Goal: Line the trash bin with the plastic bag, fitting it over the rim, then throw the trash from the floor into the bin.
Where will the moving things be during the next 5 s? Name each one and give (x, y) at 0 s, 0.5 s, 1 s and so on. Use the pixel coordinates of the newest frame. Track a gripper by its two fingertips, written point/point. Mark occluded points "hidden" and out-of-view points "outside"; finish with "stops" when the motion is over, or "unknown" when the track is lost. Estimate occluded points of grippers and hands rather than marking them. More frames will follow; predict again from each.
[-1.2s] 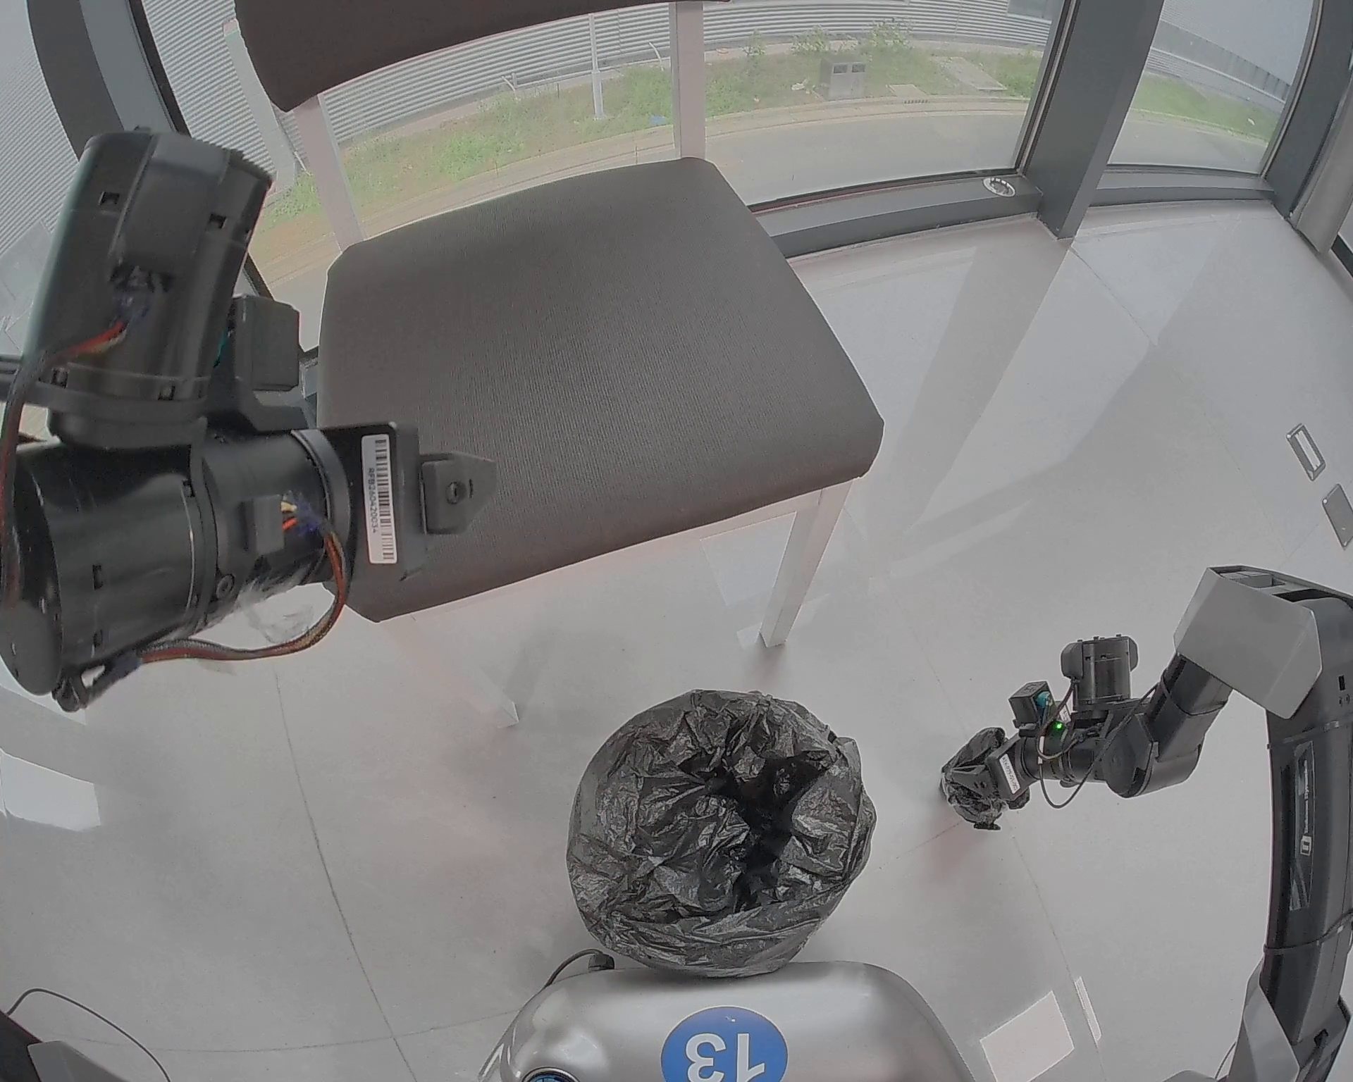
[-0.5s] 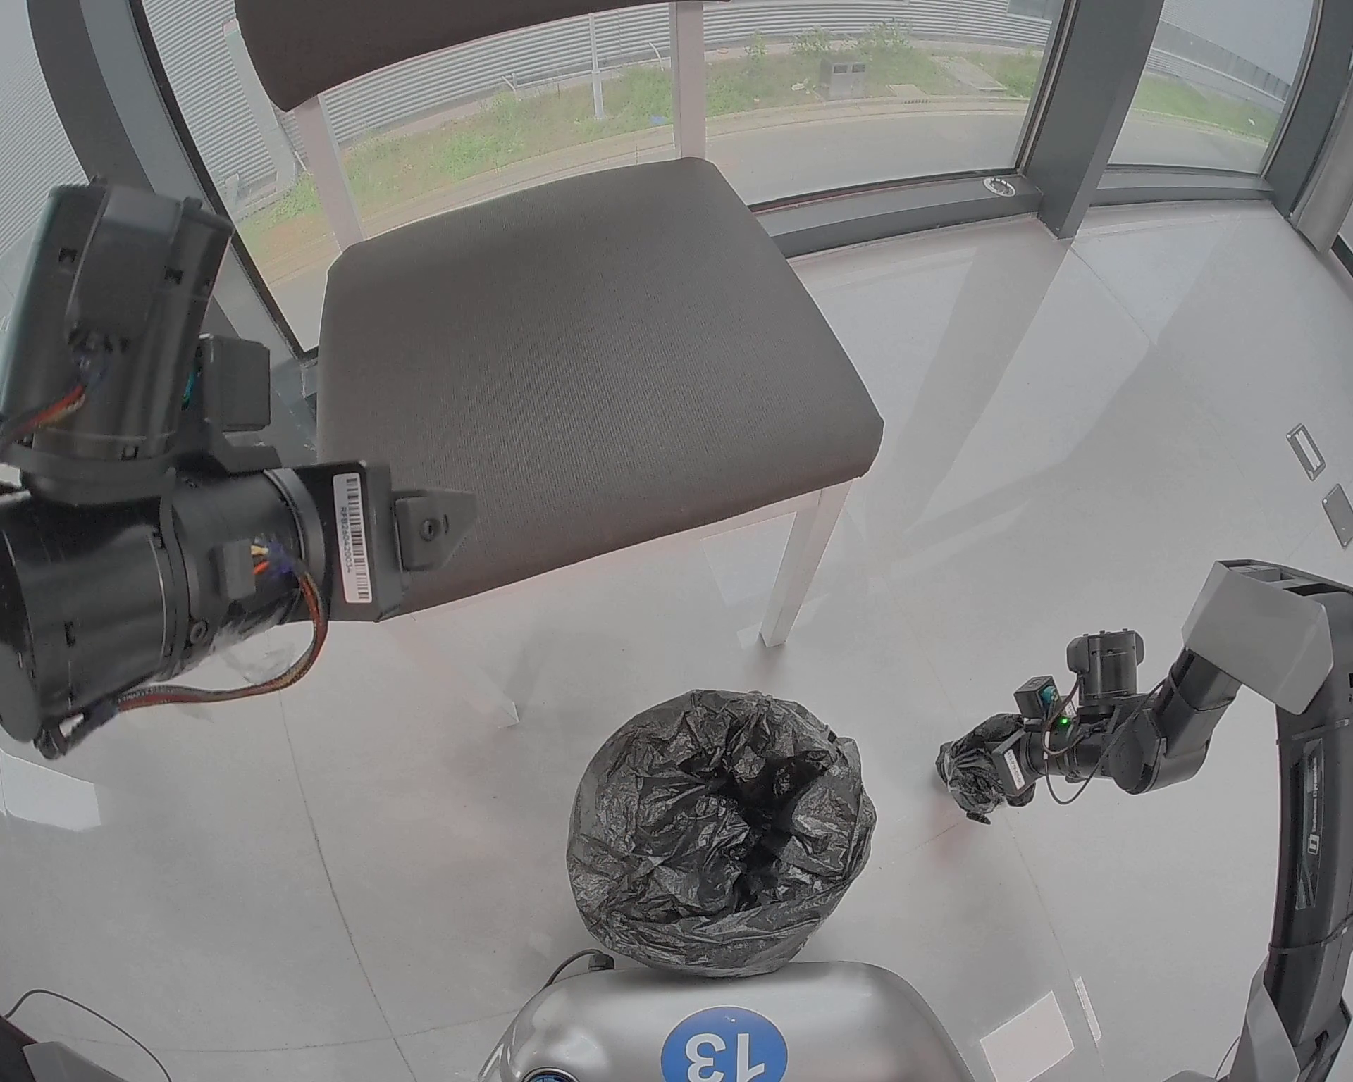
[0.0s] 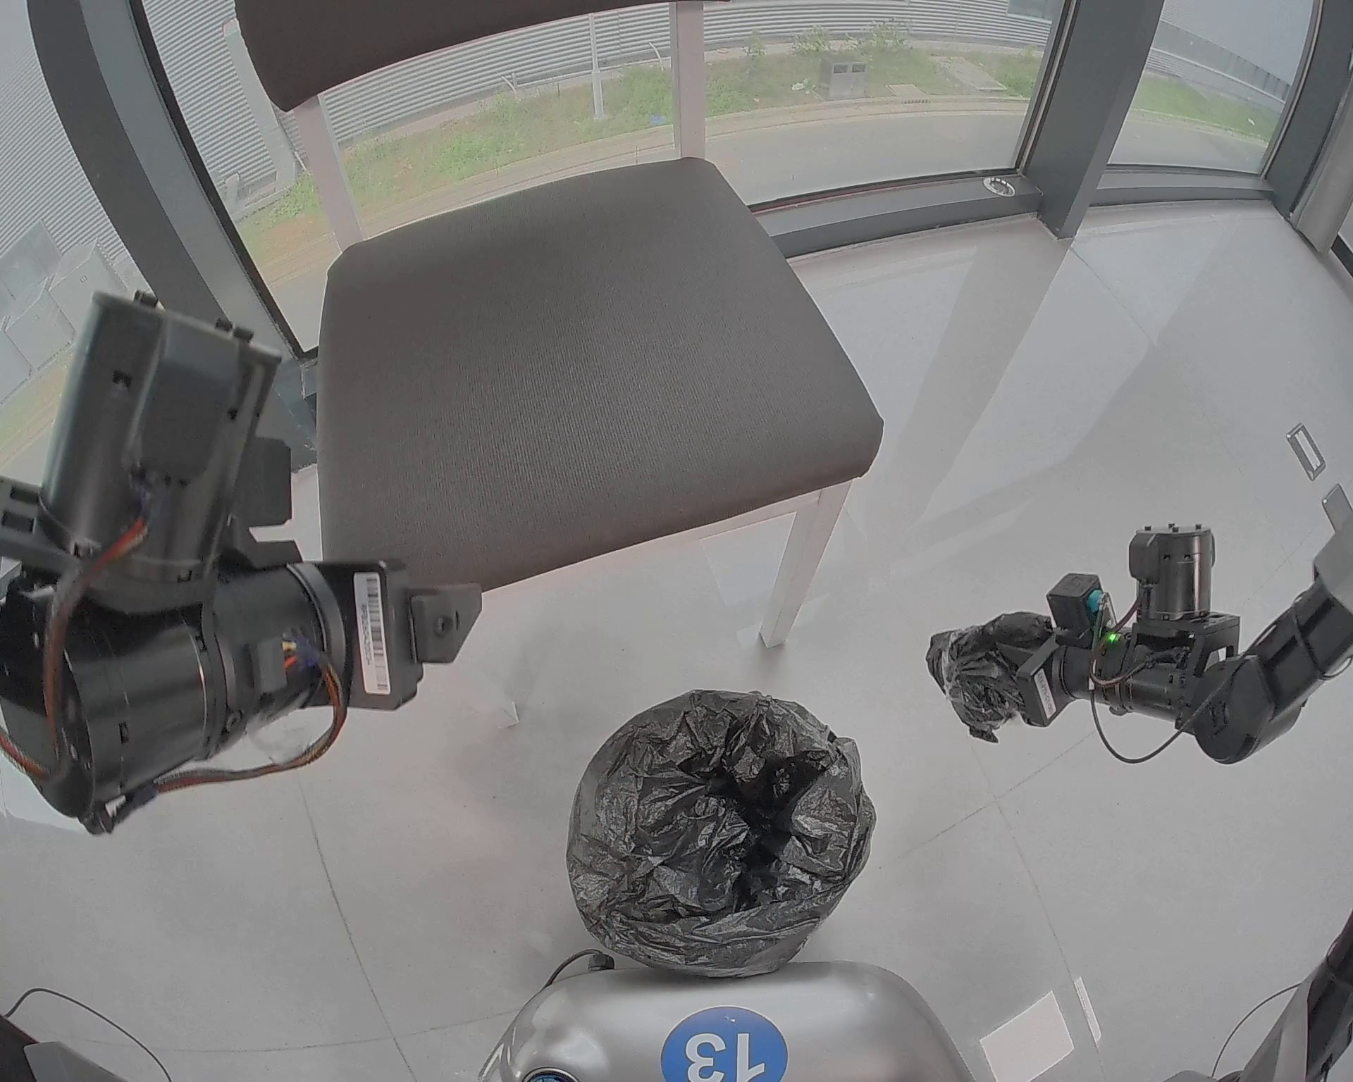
crumpled black and white plastic trash: (983, 674) (975, 669) (931, 806) (816, 852) (759, 859) (750, 844) (768, 806) (755, 821) (734, 835) stops
robot's left gripper: (294, 601)/(462, 607) (284, 669)/(448, 700) (325, 625)/(494, 647) (334, 589)/(500, 606) (352, 575)/(518, 588) (353, 568)/(519, 577) (346, 567)/(511, 575) (347, 567)/(511, 575) (348, 563)/(513, 569) (331, 578)/(495, 587) (216, 540)/(376, 538)
robot's right gripper: (1009, 637)/(1013, 634) (1015, 587)/(1019, 582) (952, 793)/(955, 784) (823, 833)/(826, 826) (770, 860)/(772, 853) (756, 823)/(758, 817) (782, 773)/(785, 768) (755, 834)/(814, 721) (757, 830)/(817, 716) (784, 799)/(849, 682) (993, 643)/(1079, 568)

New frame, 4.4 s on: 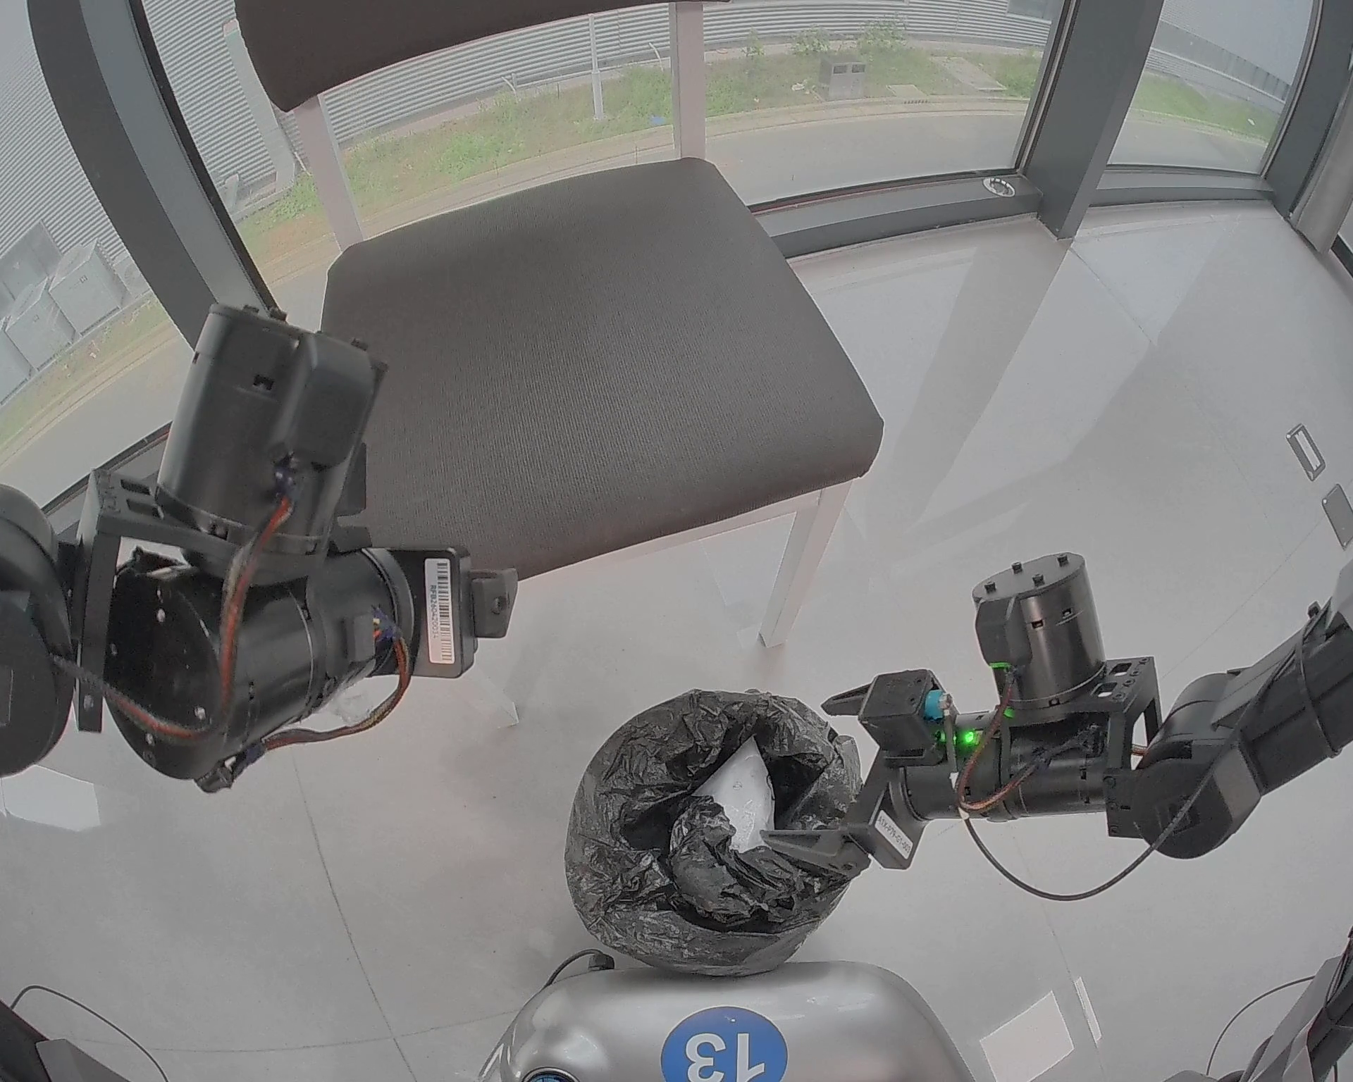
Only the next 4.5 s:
robot's left gripper: (338, 580)/(502, 590) (248, 537)/(410, 532) (36, 542)/(174, 559) outside outside outside outside outside (39, 918)/(119, 942) (79, 931)/(164, 962)
robot's right gripper: (770, 814)/(833, 697) (939, 674)/(1022, 589) (1182, 608)/(1271, 557) outside (1342, 853)/outside (1331, 854)/outside (1333, 853)/outside (1334, 852)/outside (1334, 852)/outside (1344, 841)/outside

